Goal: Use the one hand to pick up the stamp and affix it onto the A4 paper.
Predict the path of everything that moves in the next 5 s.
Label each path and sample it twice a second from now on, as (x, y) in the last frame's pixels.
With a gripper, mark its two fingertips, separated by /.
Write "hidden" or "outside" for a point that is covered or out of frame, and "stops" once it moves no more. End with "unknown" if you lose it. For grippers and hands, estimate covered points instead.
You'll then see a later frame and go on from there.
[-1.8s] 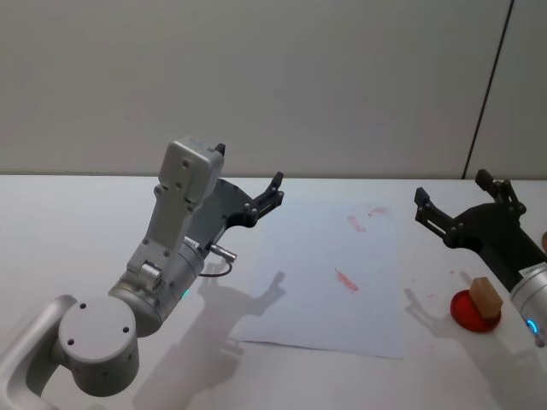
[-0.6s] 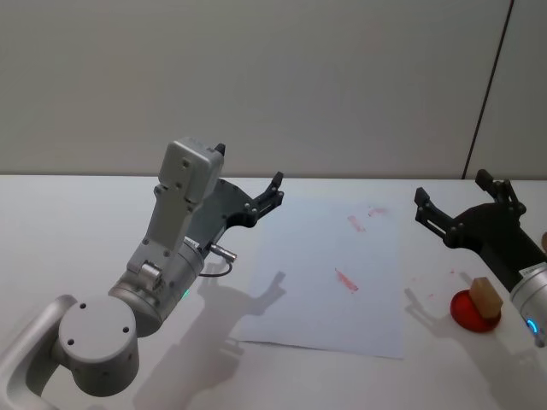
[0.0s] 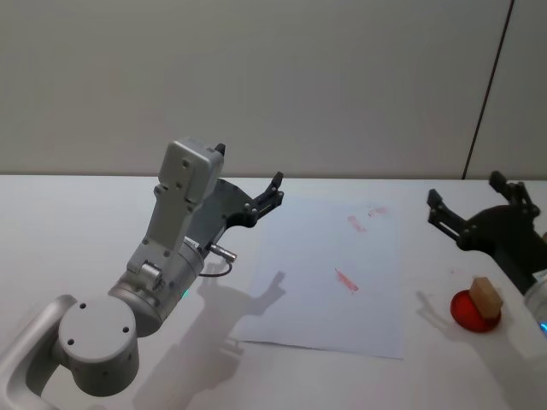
wooden stamp: (485, 298) (485, 298) (485, 298) (485, 298) (485, 298) (485, 298) (485, 298) (481, 288) (475, 275) (461, 265) (410, 266)
robot's right gripper: (430, 198)/(488, 180) (473, 239)/(535, 221) (499, 295)/outside (490, 316)/outside (474, 318)/(531, 307) (460, 309)/(515, 297) (452, 304)/(501, 293) (460, 300)/(486, 294) (466, 297)/(479, 294) (451, 258)/(464, 254) (395, 243)/(407, 238)

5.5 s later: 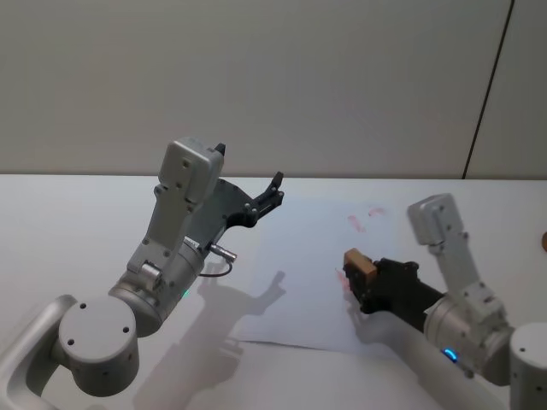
wooden stamp: (360, 267) (354, 283) (352, 271) (362, 239) (395, 223) (449, 237) (485, 259) (497, 285) (494, 298) (482, 299) (476, 298)
robot's right gripper: (347, 272)/(357, 266) (343, 292)/(352, 286) (342, 281)/(352, 276) (337, 231)/(347, 226) (381, 225)/(392, 221) (438, 239)/(450, 235) (472, 261)/(485, 257) (483, 291)/(496, 286) (481, 304)/(494, 300) (468, 302)/(481, 298) (461, 302)/(473, 297)

